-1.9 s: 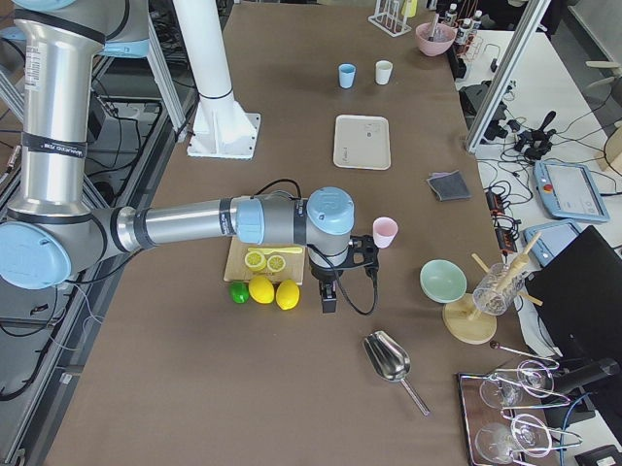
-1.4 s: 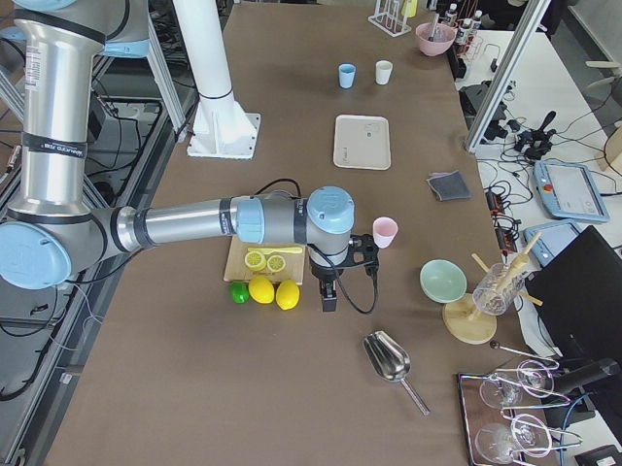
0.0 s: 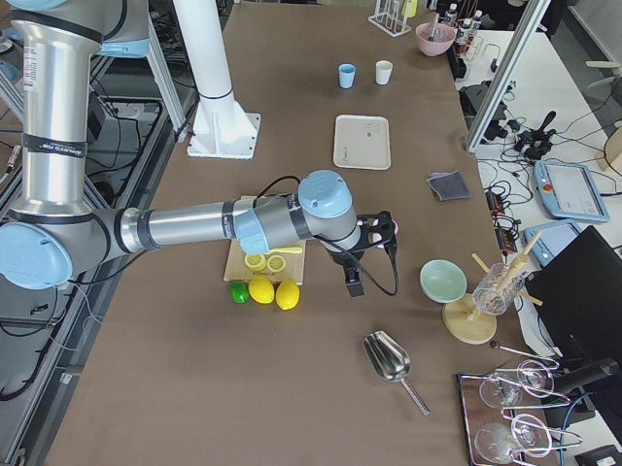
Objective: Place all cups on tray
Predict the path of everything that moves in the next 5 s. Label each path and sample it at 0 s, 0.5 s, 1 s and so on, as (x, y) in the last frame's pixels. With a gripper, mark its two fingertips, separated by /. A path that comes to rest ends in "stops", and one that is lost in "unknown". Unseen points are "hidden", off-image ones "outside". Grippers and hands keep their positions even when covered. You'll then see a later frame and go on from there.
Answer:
white cup: (384, 72) (384, 72) (384, 72) (384, 72) (384, 72) (389, 77) (388, 87) (383, 101) (379, 116) stops
robot's left gripper: outside outside/(373, 0) (384, 23)/(382, 30) (386, 50)/(384, 57) (384, 60)/(383, 66) (388, 68)/(388, 68) (388, 85)/(388, 85) (380, 106)/(380, 107) (378, 109)/(378, 111) (394, 68)/(393, 77) (399, 42)/(397, 51)
robot's right gripper: (354, 257)/(359, 290) (377, 227)/(376, 256) (379, 211)/(379, 236) (378, 208)/(379, 234) (378, 208)/(378, 234) (378, 208)/(379, 234) (378, 208)/(378, 234) (377, 208)/(378, 234) (375, 208)/(376, 233) (366, 205)/(365, 229) (340, 216)/(339, 238)

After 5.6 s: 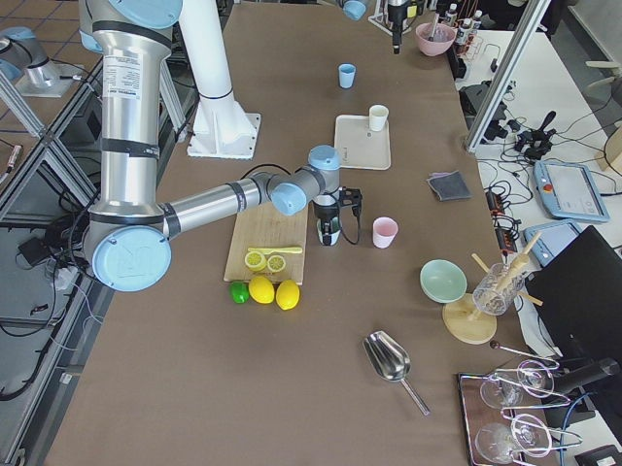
blue cup: (347, 76) (347, 76) (347, 76) (347, 76) hidden hidden hidden (347, 76) (346, 80) (347, 87) (351, 99)
green cup: (328, 230) (336, 203) (344, 176) (350, 155) (350, 149) (350, 147) (350, 147) (350, 147) hidden hidden hidden
robot's left gripper: (399, 41)/(396, 50) (398, 41)/(396, 51) (397, 43)/(394, 52) (395, 44)/(392, 53) (395, 44)/(392, 54) (391, 43)/(388, 53) (365, 44)/(362, 53) (347, 60)/(345, 69) (344, 69)/(342, 76) (353, 78)/(352, 81) (352, 84)/(352, 85)
robot's right gripper: (328, 228)/(328, 246) (330, 233)/(330, 235) (345, 193)/(345, 194) (351, 153)/(351, 154) (349, 147)/(349, 148) (365, 135)/(361, 151) (397, 145)/(397, 165) (406, 164)/(410, 186) (403, 179)/(408, 202) (401, 189)/(406, 212) (401, 191)/(406, 214)

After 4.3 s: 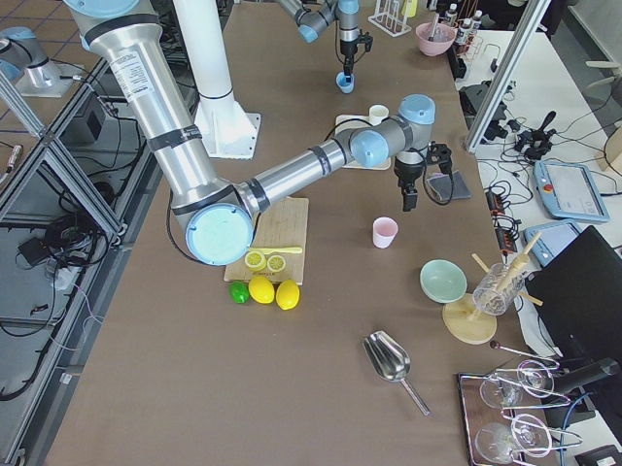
blue cup: (345, 83) (350, 96) (350, 103) (349, 110) (349, 116) stops
pink cup: (385, 232) (385, 232) (385, 232) (385, 232) (385, 232) (385, 232) (385, 232) (385, 232) (386, 209) (388, 175) (385, 162)
robot's left gripper: (350, 75)/(348, 80) (352, 84)/(352, 84) (353, 85)/(353, 85) (353, 94)/(353, 95) (351, 101)/(351, 101) (359, 84)/(359, 91) (380, 44)/(379, 53) (383, 38)/(381, 48) (382, 39)/(380, 49) (381, 40)/(379, 49) (382, 19)/(378, 29)
robot's right gripper: (401, 188)/(406, 210) (401, 191)/(406, 214) (401, 191)/(406, 214) (398, 199)/(403, 222) (397, 201)/(402, 224) (396, 205)/(401, 228) (388, 224)/(393, 247) (378, 233)/(381, 249) (386, 224)/(386, 225) (388, 183)/(388, 184) (378, 152)/(378, 153)

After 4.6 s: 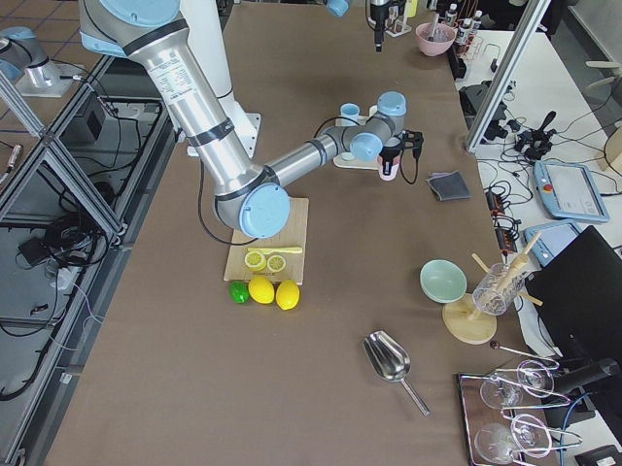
pink cup: (389, 167) (384, 160) (379, 154) (374, 148) stops
robot's left gripper: (381, 38)/(378, 48) (381, 15)/(377, 25) (380, 12)/(376, 22) (376, 13)/(372, 23) (359, 12)/(356, 22) outside outside stops
robot's right gripper: (387, 174)/(387, 174) (376, 149)/(376, 150) (376, 141)/(374, 150) (391, 136)/(388, 154) (406, 182)/(410, 202) (383, 259)/(392, 288) (339, 321)/(345, 355) (336, 310)/(338, 345) (336, 304)/(337, 339) stops

